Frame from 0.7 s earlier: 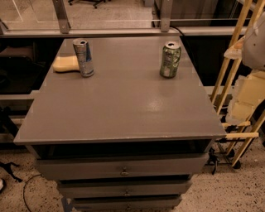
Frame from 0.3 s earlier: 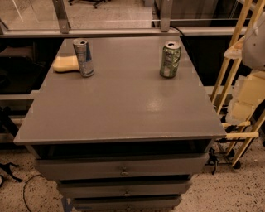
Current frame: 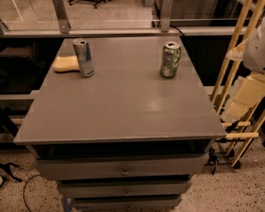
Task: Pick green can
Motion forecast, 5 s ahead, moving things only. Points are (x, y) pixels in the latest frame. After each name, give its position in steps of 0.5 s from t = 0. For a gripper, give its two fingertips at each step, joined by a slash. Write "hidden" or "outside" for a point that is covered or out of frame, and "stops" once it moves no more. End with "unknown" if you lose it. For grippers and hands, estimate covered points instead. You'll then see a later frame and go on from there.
robot gripper with yellow fingers: (226, 120)/(227, 57) (213, 105)/(226, 59) (203, 95)/(222, 60) (194, 88)/(215, 59) (186, 84)/(205, 56) (180, 79)/(198, 51) (175, 75)/(191, 48) (171, 73)/(185, 45) (166, 72)/(180, 45) (163, 68)/(172, 49) (163, 63)/(170, 50)

